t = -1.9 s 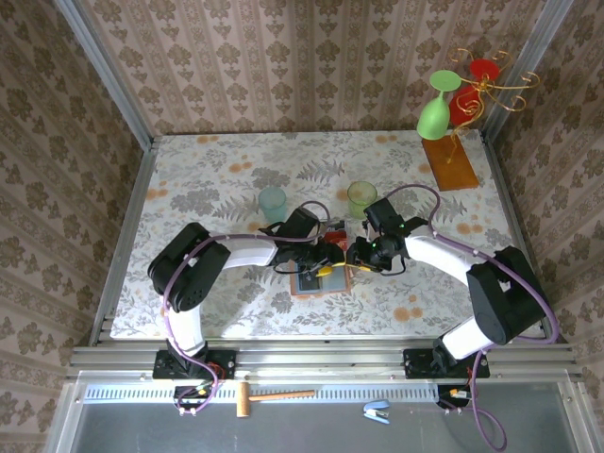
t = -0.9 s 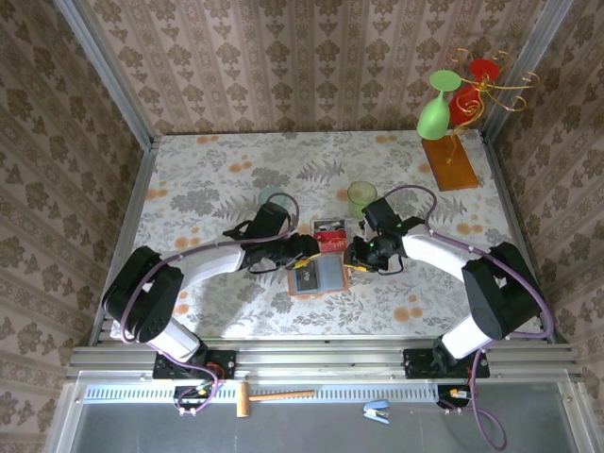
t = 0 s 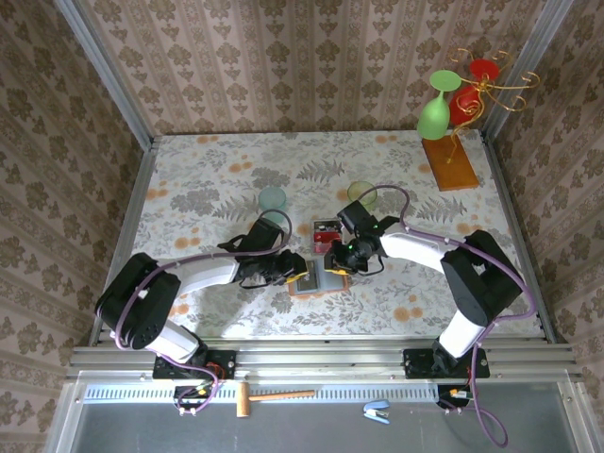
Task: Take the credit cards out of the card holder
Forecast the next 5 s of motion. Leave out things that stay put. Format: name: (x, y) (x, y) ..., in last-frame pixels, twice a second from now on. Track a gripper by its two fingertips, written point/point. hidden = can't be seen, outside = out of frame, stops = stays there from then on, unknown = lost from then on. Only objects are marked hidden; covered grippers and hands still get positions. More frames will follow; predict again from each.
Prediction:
robot's right gripper: (327, 268)/(334, 270) (326, 279)/(333, 280) (323, 284)/(330, 286) (315, 273)/(321, 275) (311, 273)/(317, 275) stops

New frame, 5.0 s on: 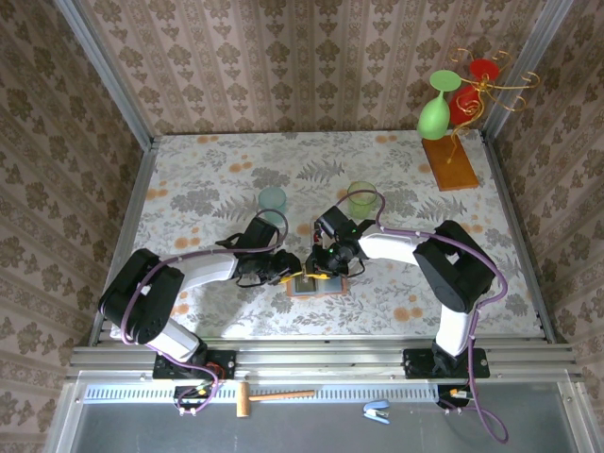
black VIP credit card: (305, 277) (306, 277) (306, 277) (307, 277) (307, 277) (307, 277) (307, 277) (307, 277) (311, 277) (315, 277) (320, 277)
robot's right gripper: (309, 273)/(315, 275) (310, 273)/(317, 275) (311, 271)/(317, 272) (312, 266)/(318, 268) (312, 268)/(318, 270) (312, 270)/(317, 272) (310, 270)/(316, 272) (310, 270)/(315, 272) (312, 272)/(315, 273) (316, 273)/(318, 274) (326, 270)/(328, 271)

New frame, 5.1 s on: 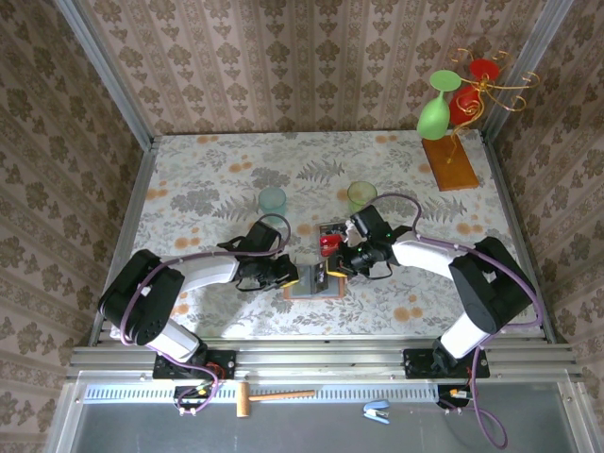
black VIP credit card: (321, 277) (326, 256) (331, 238) (335, 226) (334, 227) (334, 228) (331, 224) stops
robot's left gripper: (295, 280)/(297, 279) (295, 281)/(299, 279) (291, 276)/(297, 273) (281, 271)/(287, 268) (275, 272)/(281, 268) (273, 272)/(279, 268) (273, 273)/(279, 269) (273, 273)/(279, 269) (274, 273)/(280, 269) (276, 275)/(281, 271) (284, 278)/(286, 277)
robot's right gripper: (328, 270)/(329, 271) (333, 253)/(333, 253) (339, 231)/(339, 231) (338, 215)/(338, 215) (335, 216)/(335, 216) (333, 223)/(333, 223) (329, 217)/(329, 217) (331, 217)/(331, 217) (332, 217)/(333, 212) (326, 221)/(329, 216) (319, 243)/(323, 241)

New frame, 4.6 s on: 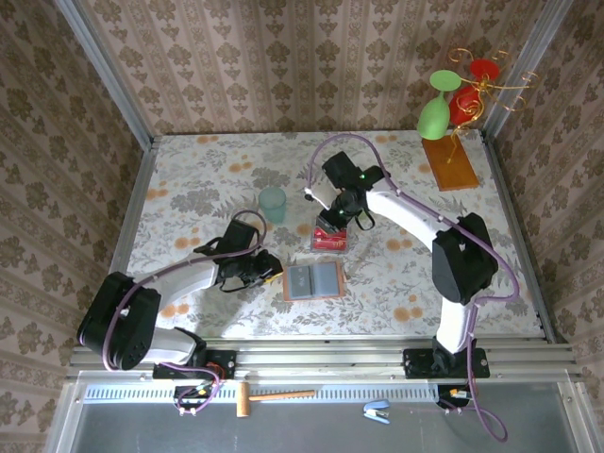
robot's left gripper: (277, 274)/(281, 271) (285, 277)/(286, 277) (285, 282)/(286, 282) (285, 283)/(285, 283) (286, 283)/(286, 283) (286, 284)/(286, 283) (286, 284)/(286, 283) (285, 284)/(285, 284) (290, 276)/(293, 274) (294, 277)/(300, 273) (293, 279)/(301, 274)
robot's right gripper: (325, 226)/(329, 221) (316, 248)/(320, 247) (316, 265)/(319, 265) (307, 269)/(312, 270) (300, 279)/(307, 280) (298, 281)/(307, 283) (301, 281)/(310, 282) (304, 280)/(312, 282) stops

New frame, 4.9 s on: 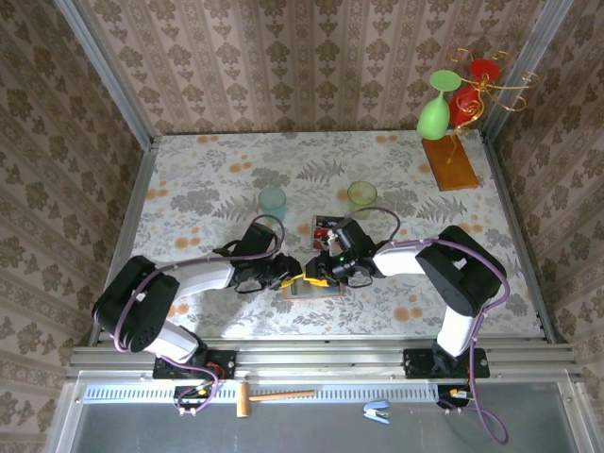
robot's left gripper: (294, 279)/(301, 274) (296, 278)/(302, 274) (299, 276)/(304, 272) (303, 271)/(310, 266) (313, 267)/(323, 261) (323, 268)/(333, 261) (325, 269)/(335, 262) (317, 271)/(327, 264) (302, 275)/(311, 268) (297, 281)/(302, 278) (295, 284)/(299, 281)
robot's right gripper: (305, 277)/(311, 280) (305, 276)/(310, 279) (306, 274)/(312, 278) (309, 263)/(316, 267) (327, 256)/(335, 260) (340, 258)/(349, 262) (341, 260)/(350, 264) (337, 264)/(346, 268) (318, 267)/(325, 270) (309, 274)/(316, 276) (306, 277)/(311, 278)

